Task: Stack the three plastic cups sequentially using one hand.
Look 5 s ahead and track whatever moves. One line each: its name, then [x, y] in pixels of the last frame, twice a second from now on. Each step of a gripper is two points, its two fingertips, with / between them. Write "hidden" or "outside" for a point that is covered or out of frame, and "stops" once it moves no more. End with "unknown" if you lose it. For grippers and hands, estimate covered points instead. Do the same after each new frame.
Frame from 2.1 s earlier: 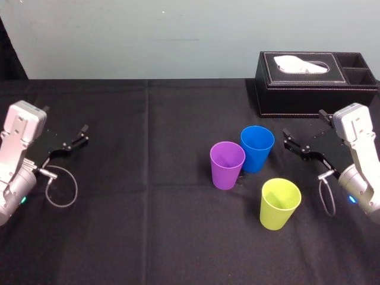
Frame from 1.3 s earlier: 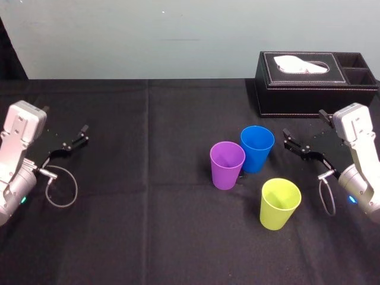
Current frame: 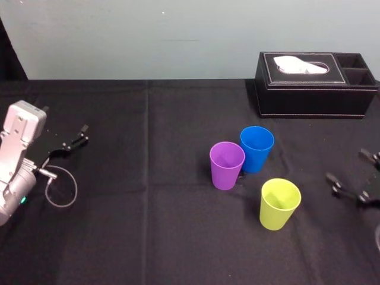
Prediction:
lime green plastic cup: [280, 203] [280, 203] [280, 203] [280, 203] [280, 203] [279, 202] [279, 201] [280, 199] [281, 184] [282, 131] [273, 114]
robot's right gripper: [327, 176]/[358, 155] [333, 233]/[355, 204] [299, 248]/[320, 217] [285, 231]/[310, 206] [271, 224]/[297, 200] [262, 215]/[288, 192] [259, 204]/[287, 184] [262, 203]/[285, 186] [264, 192]/[285, 177] [262, 123]/[285, 107] [248, 106]/[271, 91]

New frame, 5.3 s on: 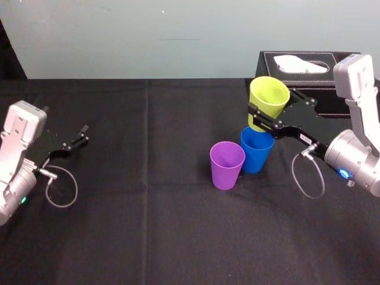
lime green plastic cup: [268, 103] [267, 110] [265, 118] [264, 122] [257, 144] stops
robot's right gripper: [250, 105]/[273, 91] [249, 112]/[272, 98] [249, 119]/[271, 106] [247, 124]/[269, 110] [244, 126]/[274, 108] [264, 135]/[294, 115] [275, 190]/[302, 166] [251, 210]/[280, 188] [235, 205]/[266, 185] [222, 191]/[254, 173] [217, 186]/[250, 169]

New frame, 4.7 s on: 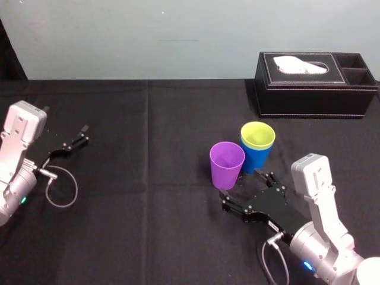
purple plastic cup: [227, 165] [227, 165] [227, 165] [227, 165] [227, 165] [227, 165] [228, 164] [228, 164] [232, 156] [249, 128] [265, 106]
robot's right gripper: [221, 190]/[253, 172] [216, 185]/[248, 168] [214, 179]/[246, 163] [208, 175]/[240, 159] [210, 171]/[243, 156] [209, 169]/[241, 154] [209, 168]/[240, 155] [213, 166]/[236, 156] [211, 166]/[235, 153] [234, 130]/[258, 115] [251, 104]/[275, 93]

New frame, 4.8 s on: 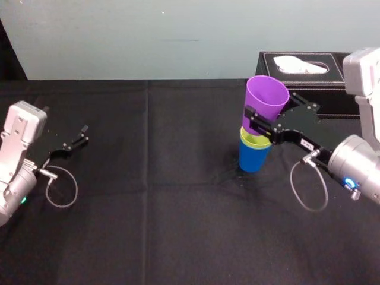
purple plastic cup: [265, 105] [265, 109] [265, 113] [265, 116] [260, 130] [257, 140] stops
robot's right gripper: [247, 108]/[271, 95] [252, 106]/[276, 95] [251, 113]/[274, 102] [248, 118]/[272, 107] [247, 119]/[274, 106] [245, 120]/[277, 105] [272, 120]/[306, 108] [303, 141]/[339, 133] [300, 147]/[335, 140] stops

